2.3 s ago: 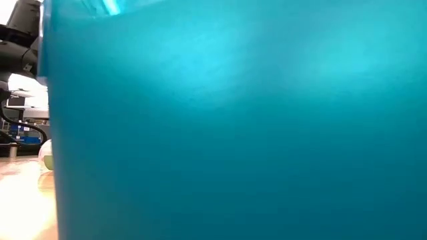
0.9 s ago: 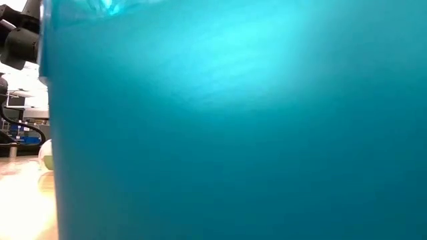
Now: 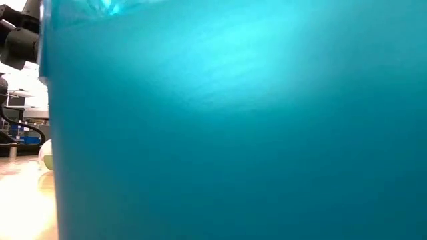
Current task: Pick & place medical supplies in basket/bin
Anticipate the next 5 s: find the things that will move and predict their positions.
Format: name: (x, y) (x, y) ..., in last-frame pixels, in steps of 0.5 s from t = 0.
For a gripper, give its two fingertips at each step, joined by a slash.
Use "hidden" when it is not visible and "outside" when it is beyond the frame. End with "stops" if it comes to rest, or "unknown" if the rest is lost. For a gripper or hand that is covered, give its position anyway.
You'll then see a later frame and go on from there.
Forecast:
black robot gripper: outside outside outside outside outside outside (103, 107)/(140, 100) (99, 136)/(133, 132) (93, 150)/(123, 147) (89, 155)/(114, 152) (92, 140)/(115, 137)

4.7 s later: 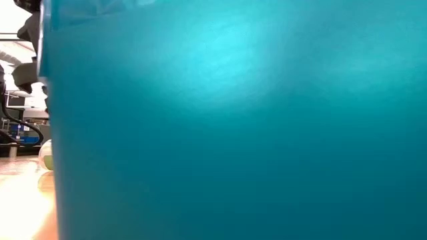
black robot gripper: (87, 157)/(110, 155) (97, 125)/(119, 122) (108, 93)/(128, 90) outside outside outside outside outside (100, 147)/(133, 143) (99, 150)/(129, 147) (98, 154)/(123, 152)

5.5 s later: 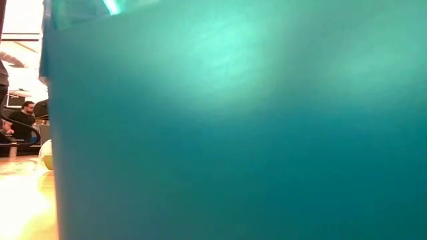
teal plastic bin: (240, 120) (240, 120) (240, 120) (240, 120) (240, 120) (240, 120) (240, 120) (243, 93) (246, 103) (250, 112) (254, 121)
black robot gripper: (97, 159)/(117, 157) outside outside outside outside outside outside (153, 67)/(163, 63) (143, 73)/(153, 69) (133, 80)/(143, 74) (123, 87)/(133, 80)

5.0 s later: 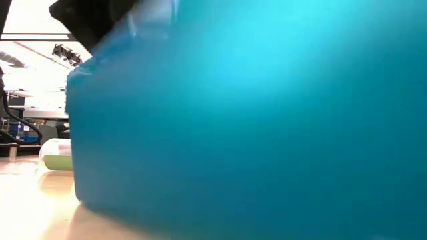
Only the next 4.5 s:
teal plastic bin: (254, 121) (223, 89) (248, 122) stops
black robot gripper: (123, 87)/(133, 80) (95, 78)/(109, 72) (127, 57)/(160, 43) outside outside outside (57, 161)/(106, 151) (57, 170)/(87, 162) (83, 122)/(110, 113) (133, 65)/(157, 55)

